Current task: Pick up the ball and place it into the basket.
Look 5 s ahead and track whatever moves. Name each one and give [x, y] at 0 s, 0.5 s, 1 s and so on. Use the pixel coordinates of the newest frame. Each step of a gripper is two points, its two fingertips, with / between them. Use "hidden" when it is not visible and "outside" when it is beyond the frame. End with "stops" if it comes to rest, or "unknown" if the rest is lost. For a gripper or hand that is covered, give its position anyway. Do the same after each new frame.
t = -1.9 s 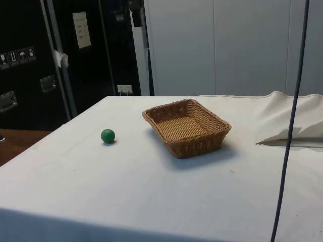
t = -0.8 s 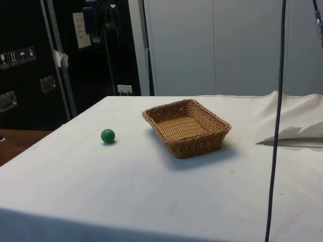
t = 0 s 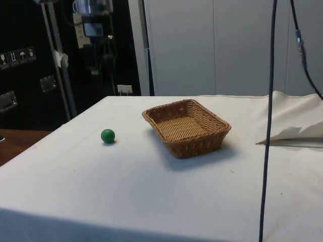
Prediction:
green ball: [108, 136] [108, 136] [108, 136] [108, 136] [108, 136] [108, 136] [108, 136] [108, 136] [107, 130] [106, 119] [112, 103]
black robot gripper: [97, 83]/[111, 74] [96, 101]/[110, 92] [97, 115]/[109, 104] [101, 125]/[113, 114] [100, 138]/[112, 127] [99, 139]/[112, 129] [98, 141]/[111, 131] [100, 143]/[108, 134] [100, 137]/[107, 129] [99, 126]/[105, 118] [105, 109]/[111, 102]

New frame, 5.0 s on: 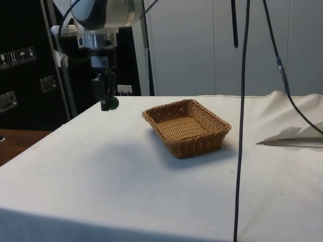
green ball: [112, 103] [124, 91] [136, 81] [146, 79] [155, 83] [167, 93] [180, 109] [187, 122] [188, 127] [187, 128] [198, 127]
black robot gripper: [105, 109]/[111, 102] [118, 98]/[123, 90] [130, 88]/[136, 80] [140, 86]/[145, 78] [149, 89]/[154, 81] [161, 100]/[166, 91] [174, 116]/[179, 107] [181, 128]/[185, 119] [180, 130]/[186, 121] [175, 126]/[184, 116] [166, 113]/[175, 104]

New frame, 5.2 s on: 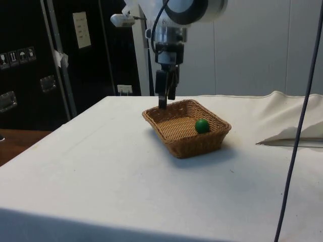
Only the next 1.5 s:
black robot gripper: [163, 107]/[172, 99] [150, 98]/[159, 90] [137, 90]/[147, 82] [125, 82]/[135, 75]

